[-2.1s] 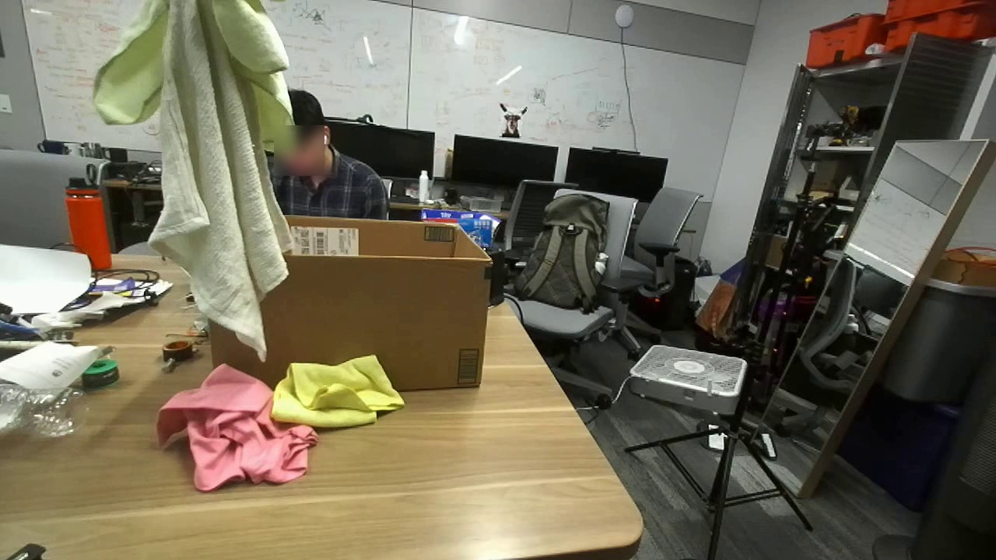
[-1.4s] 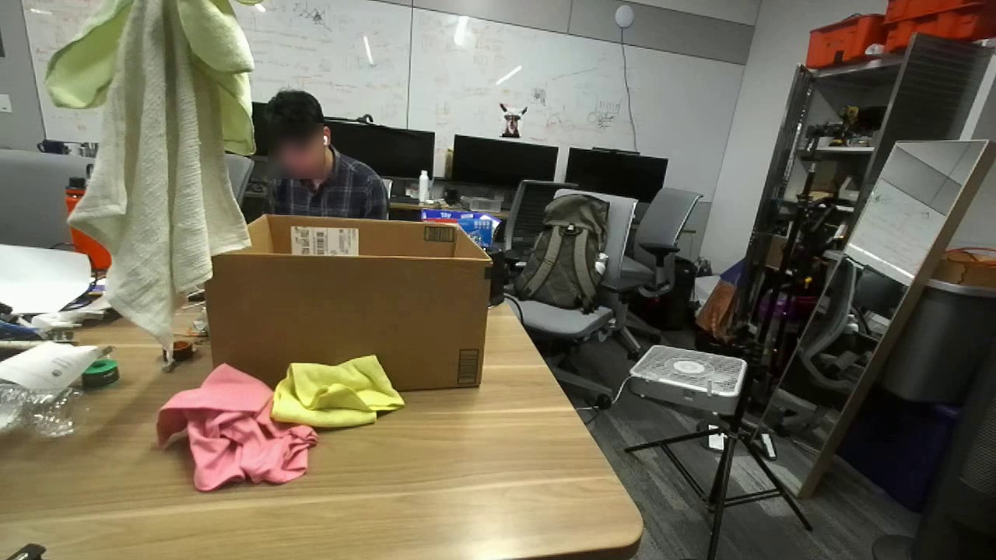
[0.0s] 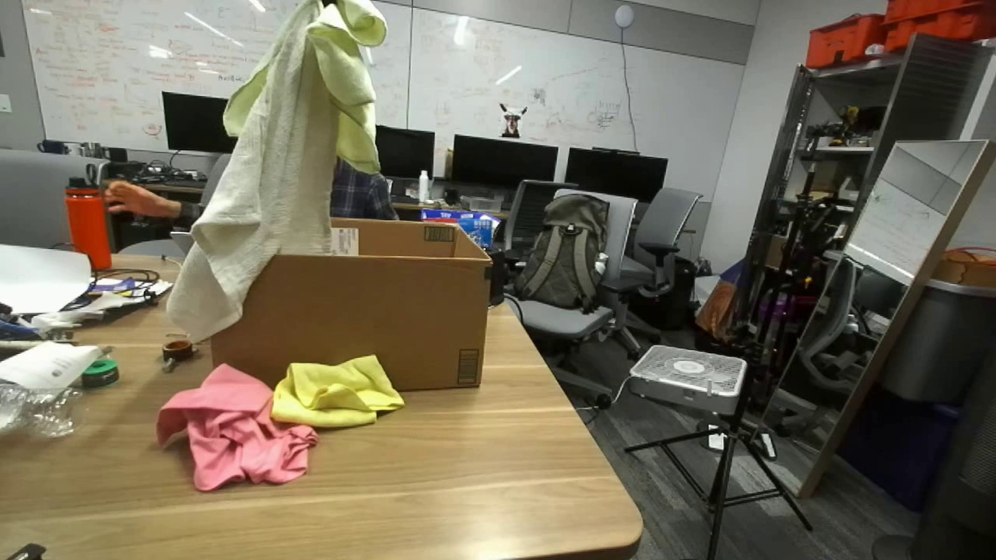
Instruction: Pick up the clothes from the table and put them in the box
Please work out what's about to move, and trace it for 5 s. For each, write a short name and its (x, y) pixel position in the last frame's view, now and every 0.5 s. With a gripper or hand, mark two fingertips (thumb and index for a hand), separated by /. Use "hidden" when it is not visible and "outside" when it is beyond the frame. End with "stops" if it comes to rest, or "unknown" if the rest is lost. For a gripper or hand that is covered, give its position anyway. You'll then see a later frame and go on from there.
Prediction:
white towel: (260, 198) (294, 212) (314, 221) (309, 221) (285, 232) (270, 283) (266, 305) stops
light green cloth: (310, 82) (319, 87) (318, 91) (291, 93) (261, 120) hidden hidden hidden hidden hidden hidden
orange water bottle: (89, 226) (110, 222) (182, 216) (280, 212) hidden (300, 208) (307, 195) (317, 174) (325, 152) (329, 129) (329, 123)
human hand on the left: (115, 193)/(107, 185) (129, 193)/(109, 184) (189, 193)/(165, 184) (277, 193)/(257, 185) outside (293, 176)/(288, 180) (296, 174)/(292, 178) (302, 170)/(299, 174) (307, 168)/(303, 171) outside outside
gripper: (332, 5)/(331, 6) (350, 18)/(349, 18) (340, 25)/(339, 26) (304, 24)/(303, 25) (269, 29)/(267, 30) (276, 30)/(261, 43) (321, 16)/(287, 35) outside/(339, 7) (411, 3)/(358, 6) (443, 31)/(383, 32) (479, 64)/(416, 69)

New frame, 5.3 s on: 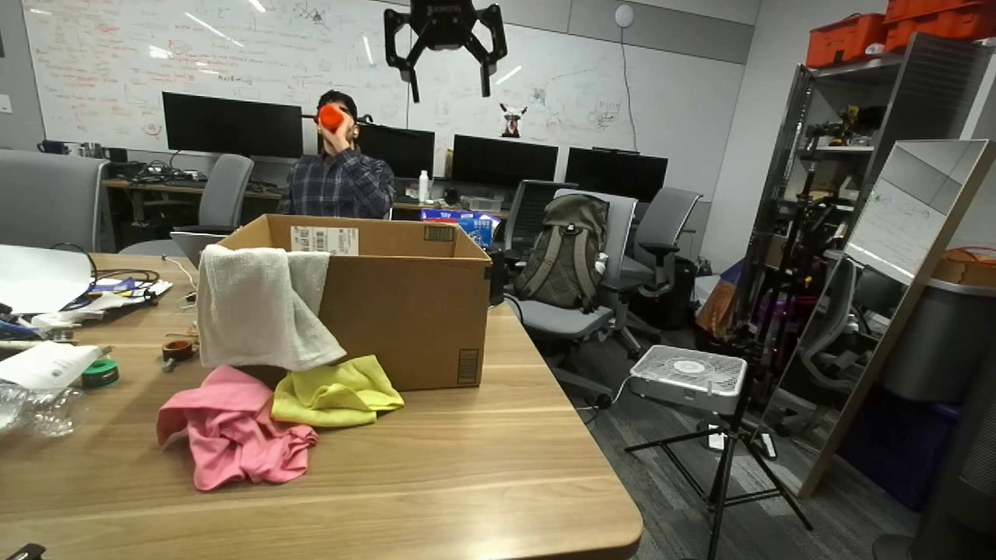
orange water bottle: (330, 118) (326, 147) (314, 202) (310, 219) hidden hidden hidden hidden hidden hidden hidden
human hand on the right: (346, 121)/(321, 126) (343, 146)/(327, 155) (327, 193)/(311, 194) outside outside outside outside (331, 184)/(316, 185) stops
gripper: (486, 95)/(422, 102) (474, 153)/(404, 162) (432, 200)/(359, 214) (379, 225)/(306, 241) (361, 248)/(286, 267) (334, 261)/(257, 276) (303, 277)/(228, 283) (284, 288)/(211, 287) (270, 295)/(193, 296) (267, 299)/(188, 308) (239, 307)/(159, 321)

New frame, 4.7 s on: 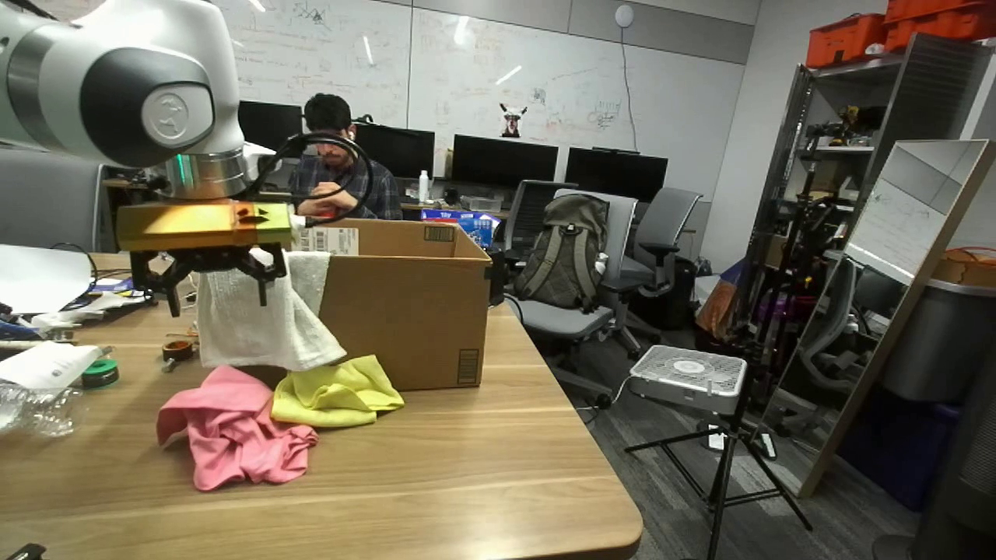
white towel: (266, 305) (266, 305) (266, 305) (267, 305) (277, 306) (286, 306) (288, 306) (289, 306) (291, 306) (285, 296) (280, 284)
human hand on the right: (330, 185)/(314, 187) (331, 185)/(316, 188) (331, 186)/(316, 189) (331, 187)/(316, 190) (329, 187)/(313, 191) (327, 188)/(311, 193) (324, 190)/(309, 193) (315, 190)/(299, 194) stops
gripper: (259, 302)/(181, 313) (226, 307)/(145, 320) (191, 291)/(108, 299) (206, 253)/(132, 259) (254, 255)/(191, 266) (287, 256)/(228, 269) (292, 258)/(234, 270) (282, 266)/(256, 271) (273, 269)/(272, 269) (269, 254)/(267, 254) (253, 213)/(252, 213)

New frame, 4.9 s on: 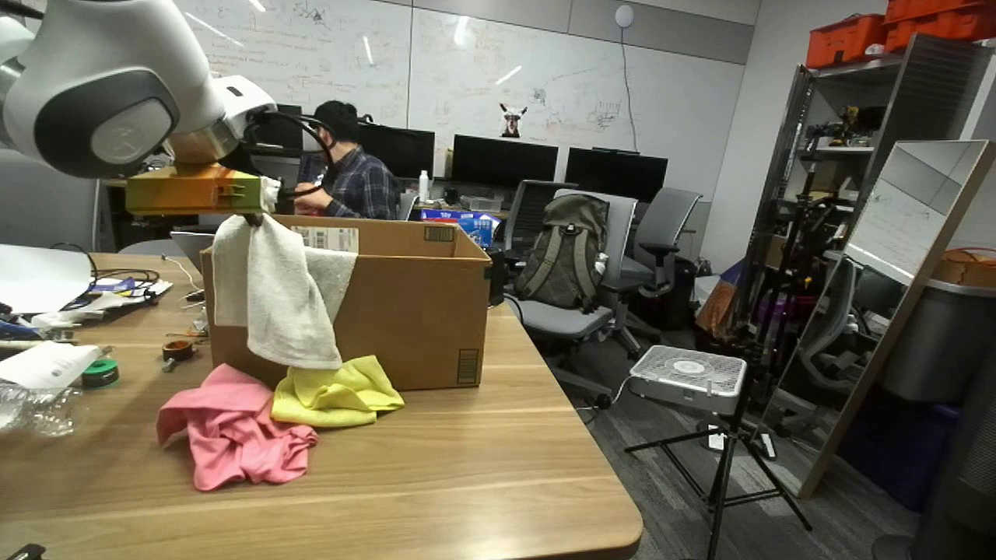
white towel: (280, 288) (278, 273) (275, 260) (265, 248) (255, 236) (242, 221) (225, 191) (226, 161) (226, 132) (252, 129) (277, 126)
orange water bottle: hidden hidden hidden hidden hidden (316, 209) (307, 179) (300, 141) (305, 126) hidden hidden
human hand on the left: outside outside outside outside outside (308, 191)/(305, 193) (309, 161)/(311, 163) (308, 148)/(305, 127) (310, 140)/(303, 118) outside outside
human hand on the right: (311, 187)/(296, 191) (308, 185)/(293, 190) (308, 185)/(293, 190) (315, 187)/(300, 192) (323, 188)/(308, 194) (329, 190)/(315, 196) (330, 191)/(317, 196) outside outside outside outside
gripper: (256, 222)/(254, 222) (253, 195)/(251, 195) (250, 176)/(248, 176) (248, 155)/(246, 154) (246, 128)/(245, 128) (228, 99)/(226, 98) (212, 67)/(210, 66) (218, 40)/(216, 39) outside outside outside

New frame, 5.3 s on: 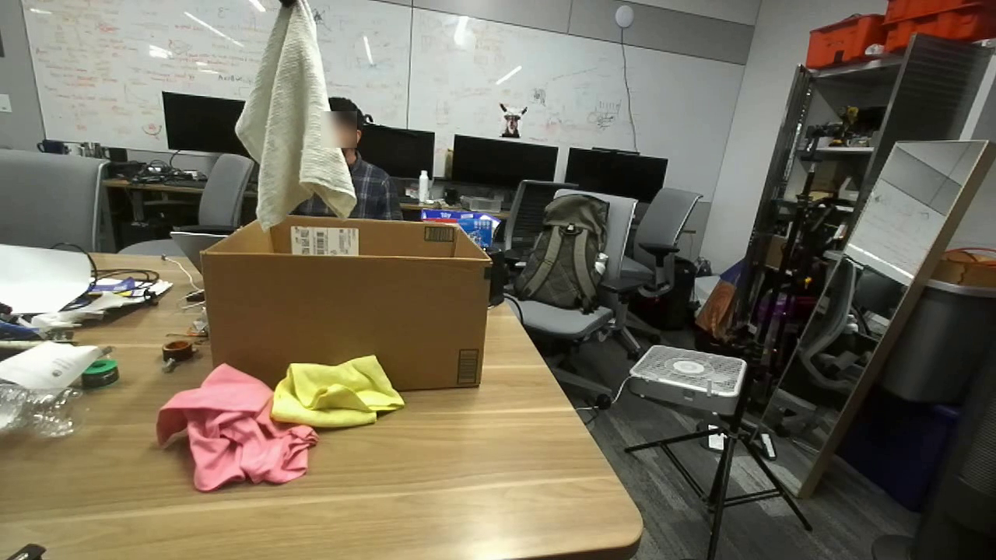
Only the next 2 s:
human hand on the left: outside outside (133, 198)/(104, 193) (109, 192)/(78, 184) (115, 188)/(100, 174)
gripper: (292, 3)/(291, 2) (324, 27)/(311, 20) (335, 69)/(301, 58) (332, 113)/(287, 105) (349, 129)/(294, 120)

